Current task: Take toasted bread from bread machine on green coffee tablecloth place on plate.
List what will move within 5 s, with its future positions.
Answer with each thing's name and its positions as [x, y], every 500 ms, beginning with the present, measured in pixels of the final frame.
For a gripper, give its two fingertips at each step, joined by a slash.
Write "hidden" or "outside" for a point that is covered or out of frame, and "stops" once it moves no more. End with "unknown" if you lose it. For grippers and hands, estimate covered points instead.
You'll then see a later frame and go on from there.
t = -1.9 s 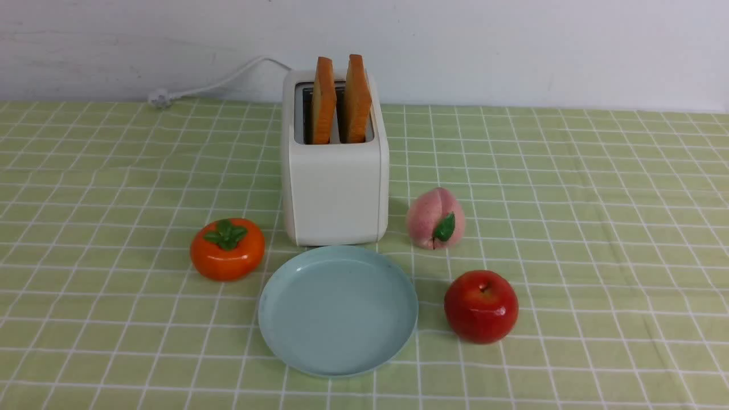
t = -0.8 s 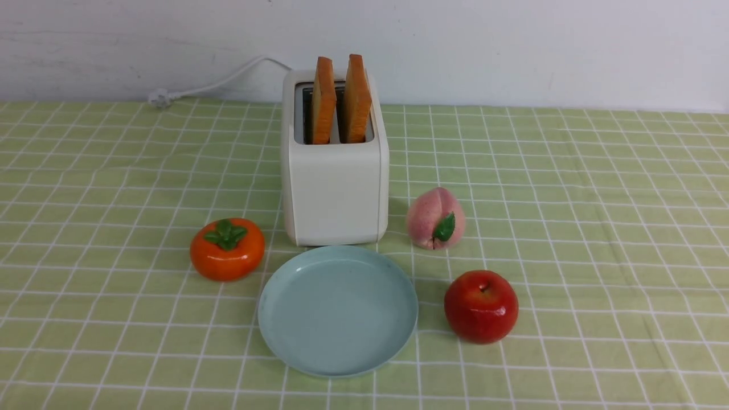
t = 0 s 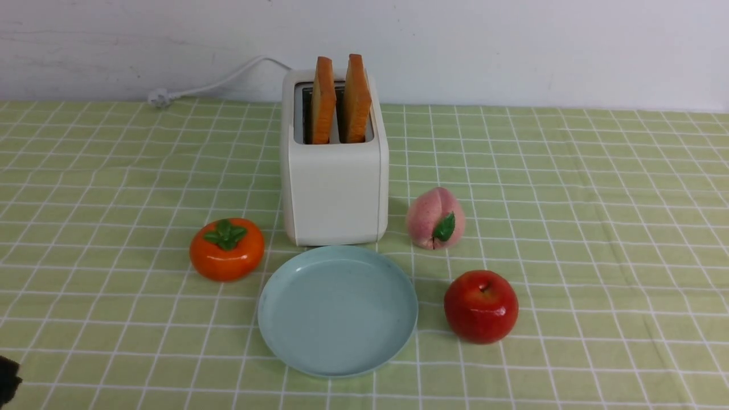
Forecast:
toasted bread slice: [323, 104] [323, 104] [323, 104] [323, 104] [321, 103] [317, 103] [314, 86] [309, 46] [317, 59] [378, 285] [355, 309]
robot's left gripper: outside/[4, 365] outside [135, 333]/[135, 333] [233, 196]/[233, 196] [269, 119]/[313, 123] [293, 106]/[339, 110] [297, 98]/[339, 100] [310, 86]/[321, 86] outside [364, 241]/[374, 241] [344, 271]/[357, 272]
robot's right gripper: outside outside outside [704, 329]/[706, 328] [684, 302]/[686, 300] [696, 273]/[699, 271] [695, 271]/[699, 269] [693, 273]/[697, 271] [693, 282]/[698, 280] [674, 356]/[677, 352] [666, 381]/[669, 377]

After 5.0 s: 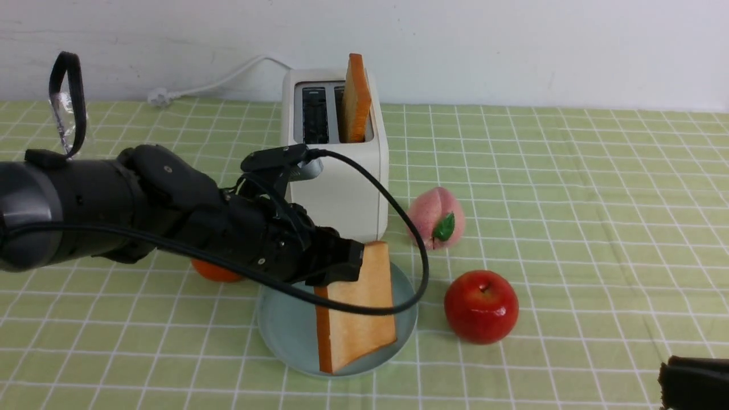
toasted bread slice: [355, 309] [333, 304] [336, 313] stops
toasted bread slice: [357, 101] [357, 101] [357, 101] [357, 101] [357, 101] [356, 101] [353, 99] [348, 77] [346, 215] [322, 276] [329, 301]
robot's left gripper: [344, 271]/[357, 272] [289, 226]/[345, 234] [193, 143]/[195, 144] [0, 304]/[0, 304] [33, 386]/[33, 386] [28, 378]/[30, 379] [29, 378]/[33, 380] [29, 379]/[34, 382] stops
robot's right gripper: [666, 381]/[669, 377] [665, 383]/[668, 378] [662, 323]/[664, 321] [570, 236]/[572, 235] [395, 109]/[408, 105] [338, 86]/[380, 76] [352, 106]/[365, 102] [358, 1]/[369, 0] [375, 219]/[384, 218] [327, 247]/[338, 249] [386, 247]/[420, 240]

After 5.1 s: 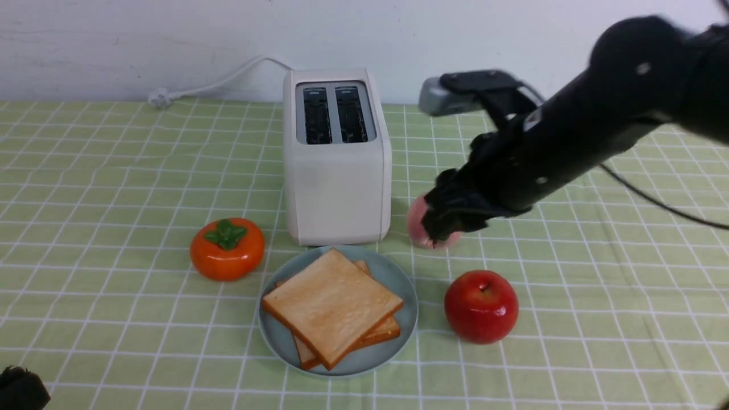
robot's left gripper: [30, 381]/[37, 385] [32, 383]/[35, 384] [34, 384]/[34, 384] [34, 384]/[34, 384] [34, 385]/[34, 385] [35, 386]/[35, 386] [34, 385]/[36, 386] [34, 385]/[36, 386] [34, 385]/[36, 386] [26, 372]/[26, 372] outside
robot's right gripper: [423, 230]/[452, 221] [690, 307]/[697, 304] outside outside outside outside outside outside stops

